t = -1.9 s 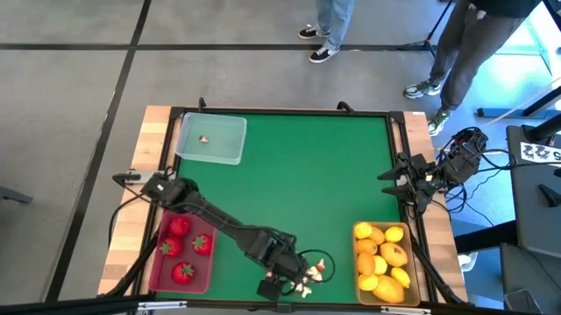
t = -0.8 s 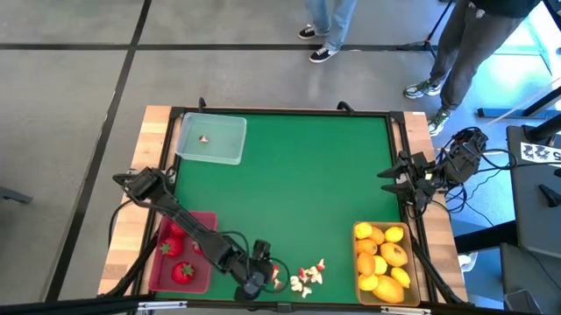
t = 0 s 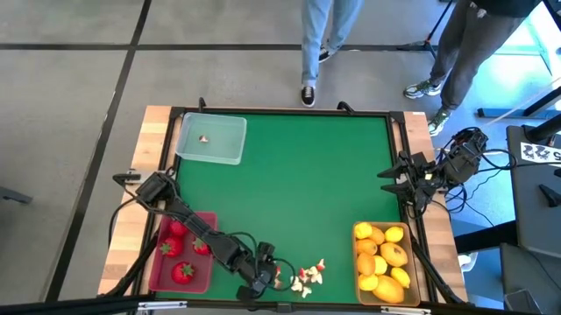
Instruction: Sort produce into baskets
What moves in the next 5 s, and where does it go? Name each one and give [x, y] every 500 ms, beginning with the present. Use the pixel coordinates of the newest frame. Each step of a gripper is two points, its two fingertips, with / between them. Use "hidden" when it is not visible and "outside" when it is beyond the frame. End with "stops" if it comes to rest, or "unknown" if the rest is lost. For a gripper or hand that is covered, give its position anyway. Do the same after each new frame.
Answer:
red and white produce scrap: hidden hidden hidden hidden [211, 120] hidden [230, 150] [232, 151] [236, 154] stops
robot's left gripper: [272, 271]/[267, 286] [273, 273]/[268, 284] [273, 269]/[269, 278] [257, 187]/[257, 197] [210, 126]/[215, 132] [210, 123]/[216, 127] [219, 132]/[224, 137] [223, 138]/[231, 149] [252, 184]/[254, 198] [265, 229]/[270, 244] [270, 245]/[280, 260]

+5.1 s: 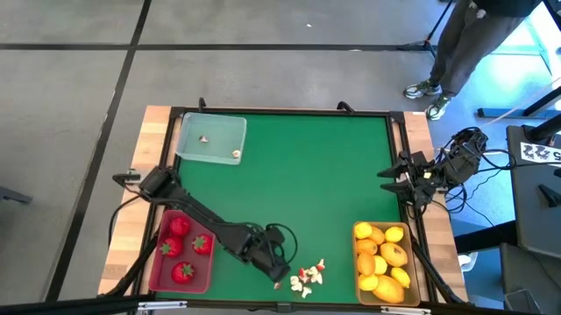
robot's left gripper: [271, 248]/[282, 262] [271, 262]/[283, 274] [275, 267]/[285, 277] [273, 265]/[278, 271] [274, 261]/[276, 265] [250, 166]/[253, 170] [220, 122]/[224, 125] [214, 127]/[217, 129] [211, 127]/[219, 136] [234, 133]/[242, 143] [269, 198]/[270, 212]

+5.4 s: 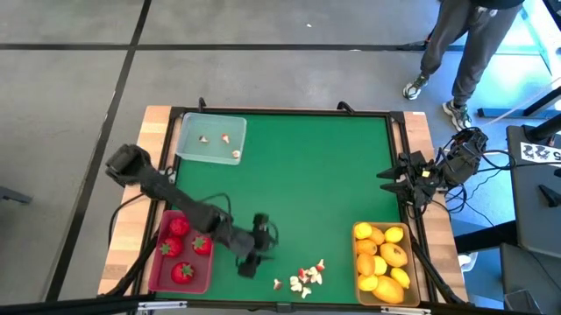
red and white produce scrap: [277, 283] [277, 283] [277, 283] [277, 283] [276, 283] hidden hidden hidden hidden hidden [209, 135]
robot's left gripper: [278, 245]/[275, 259] [278, 270]/[272, 283] [282, 281]/[276, 293] [282, 283]/[276, 295] [282, 283]/[276, 294] [280, 286]/[277, 292] [283, 263]/[281, 268] [255, 179]/[256, 184] [214, 136]/[218, 139] [213, 135]/[222, 144] [260, 173]/[262, 185]

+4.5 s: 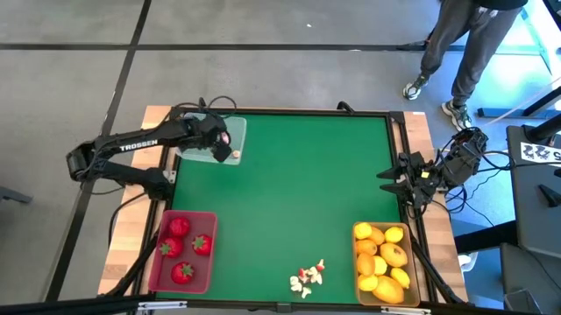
red and white produce scrap: [320, 265] [320, 265] [320, 265] [320, 265] [320, 265] [320, 264] [323, 259] [324, 254] stops
robot's left gripper: [213, 135]/[222, 144] [260, 173]/[262, 185] [281, 219]/[280, 232] [308, 245]/[305, 259] [324, 250]/[322, 263] [323, 257]/[321, 270] [324, 261]/[323, 274] [323, 249]/[323, 261] stops

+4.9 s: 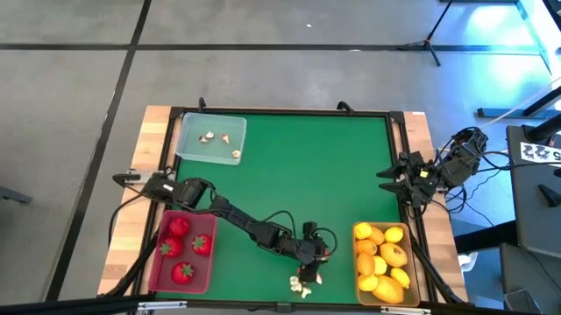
red and white produce scrap: [325, 254] [325, 254] [325, 249] [324, 241] [301, 198] [242, 144] [234, 146] [226, 147] [219, 148] stops
robot's left gripper: [328, 248]/[328, 261] [327, 250]/[326, 262] [327, 251]/[327, 258] [323, 238]/[322, 246] [299, 197]/[299, 204] [241, 145]/[245, 150] [214, 131]/[221, 135] [228, 143]/[236, 152] [267, 190]/[267, 204] [293, 227]/[291, 242] [309, 242]/[306, 258]

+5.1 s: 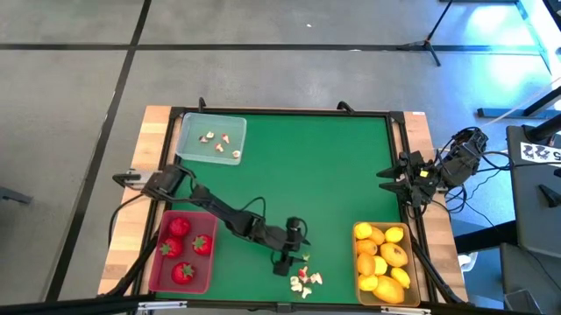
pale green and white produce scrap: [305, 257] [305, 257] [305, 257] [305, 252] [300, 219] [271, 164] hidden hidden hidden hidden [212, 144]
robot's left gripper: [311, 246]/[307, 261] [313, 248]/[310, 263] [311, 250]/[309, 265] [311, 251]/[309, 260] [308, 223]/[307, 232] [276, 160]/[278, 169] [234, 124]/[239, 131] [220, 131]/[226, 136] [220, 132]/[229, 138] [223, 135]/[232, 143] [253, 176]/[253, 188]

